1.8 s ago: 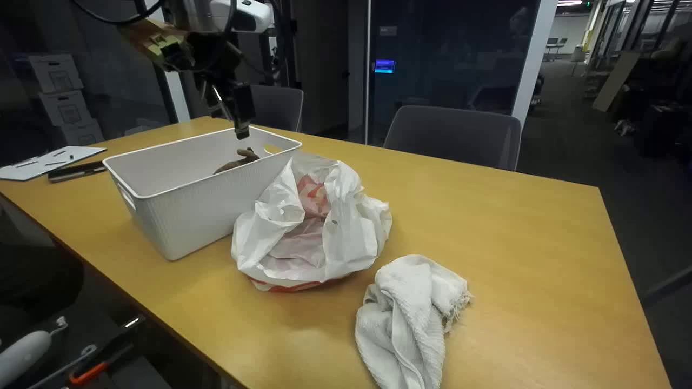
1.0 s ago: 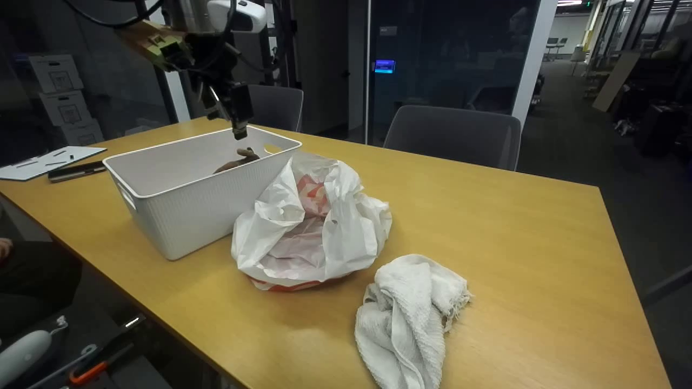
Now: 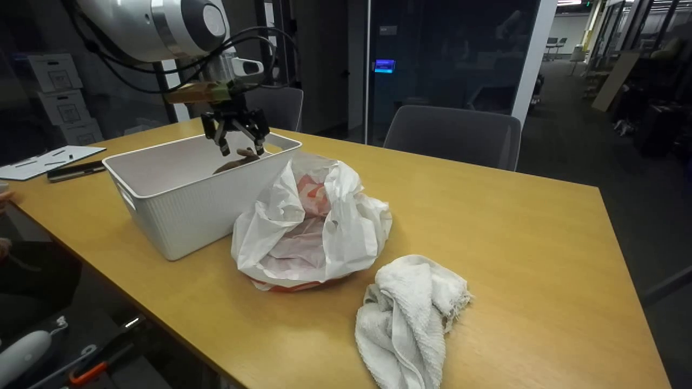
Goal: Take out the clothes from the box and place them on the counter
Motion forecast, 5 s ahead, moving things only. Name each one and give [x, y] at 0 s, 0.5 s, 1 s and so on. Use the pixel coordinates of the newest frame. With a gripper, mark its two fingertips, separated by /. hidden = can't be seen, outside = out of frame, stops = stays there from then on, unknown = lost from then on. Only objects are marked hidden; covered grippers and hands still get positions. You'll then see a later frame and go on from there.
brown plush moose: [237, 175] [237, 175] [232, 178] [229, 151] [233, 110] [221, 112] [203, 152] [213, 186] stops
peach cloth: hidden hidden hidden [240, 176] [246, 155] [240, 155] [228, 175] [231, 186] stops
gripper: [261, 154]/[229, 155] [253, 170]/[222, 169] [238, 184]/[221, 182] [230, 157]/[225, 157] [248, 98]/[244, 99] [211, 107]/[207, 106] [211, 141]/[190, 132] [212, 170]/[180, 156] [217, 187]/[183, 177] [214, 190]/[195, 185] [214, 187]/[211, 187]

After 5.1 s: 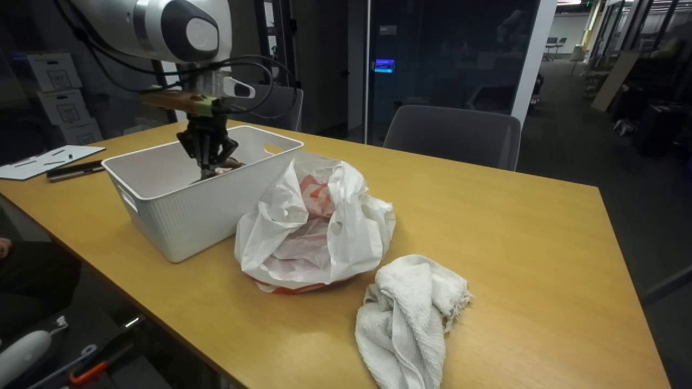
brown plush moose: [214, 184] [226, 126] [252, 126] [280, 130] [300, 142] [302, 178] [301, 199] [297, 204] [300, 230] stops
gripper: [210, 178]/[208, 178] [215, 117]/[213, 117] [240, 85]/[239, 85] [269, 89]/[268, 90] [270, 142]/[269, 143] [278, 178]/[277, 179] [287, 182]/[285, 183] [279, 193]/[277, 194] [290, 185]/[274, 192] [282, 160]/[248, 171] [232, 145]/[194, 147]

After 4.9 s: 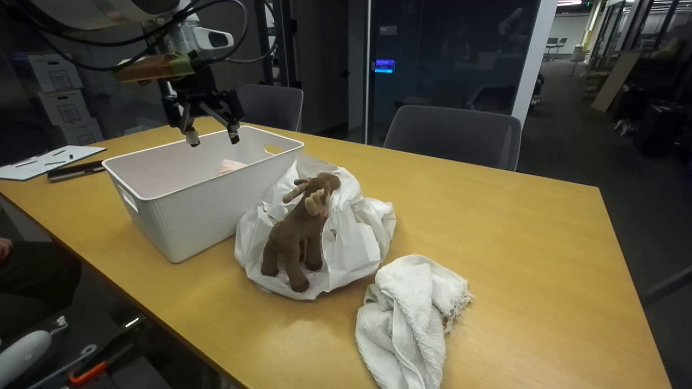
peach cloth: [231, 186] [231, 186] [231, 186] [231, 186] [231, 186] [233, 183] [235, 180] [239, 161] [242, 127] [235, 94] [228, 71]
gripper: [235, 143]/[198, 146] [233, 163]/[194, 164] [233, 169]/[194, 169] [244, 174]/[207, 177] [250, 171]/[216, 178] [249, 179]/[229, 184] [246, 176]/[243, 177] [246, 136]/[243, 138] [242, 82]/[241, 84] [219, 6]/[218, 10] outside

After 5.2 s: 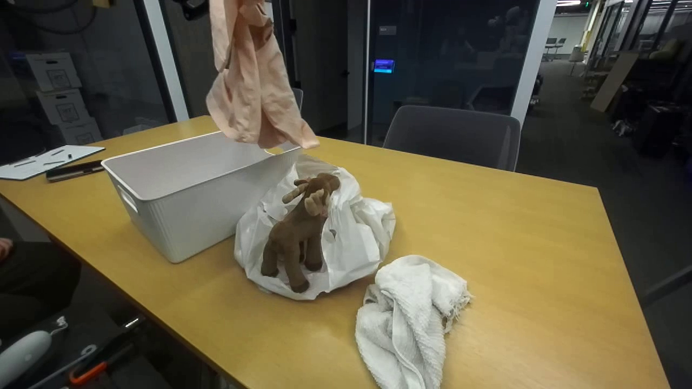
peach cloth: [254, 80] [294, 100] [283, 113] [286, 152] [299, 165] [307, 175] [311, 194] [308, 204] stops
gripper: outside [279, 11]/[278, 17] [266, 30]/[265, 35] [274, 85]/[272, 89] [303, 104]/[301, 108] [311, 109]/[310, 113] [331, 156]/[329, 159] [326, 180]/[323, 182] [335, 171]/[313, 180] [329, 136]/[294, 158] [261, 132]/[225, 142]

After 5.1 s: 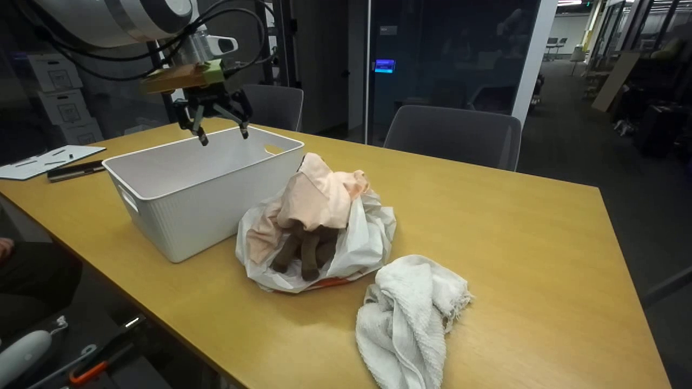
dark pink cloth: hidden hidden hidden hidden hidden hidden [219, 167] [234, 108] [258, 60] [298, 51] [300, 88]
gripper: [246, 138]/[208, 144] [241, 175]/[202, 178] [237, 200]/[198, 200] [225, 222]/[183, 219] [213, 229]/[192, 227] [208, 211]/[204, 211] [219, 152]/[215, 153] [227, 75]/[224, 77] [246, 14]/[244, 18] outside [284, 45]/[282, 50]

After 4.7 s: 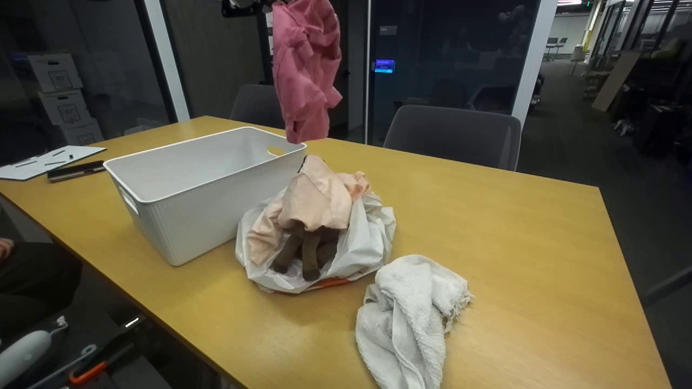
dark pink cloth: [306, 63] [297, 111] [303, 169] [306, 200] [309, 217] [304, 226] [309, 229] [309, 227] [306, 222] stops
gripper: [292, 3]/[290, 9] [281, 79]/[279, 84] [292, 137]/[290, 140] [306, 174]/[303, 176] [317, 208]/[314, 209] [305, 228]/[301, 228] [315, 238]/[311, 237] [321, 233]/[306, 230] [323, 209]/[284, 205] [326, 172]/[284, 184] [282, 134]/[244, 143]

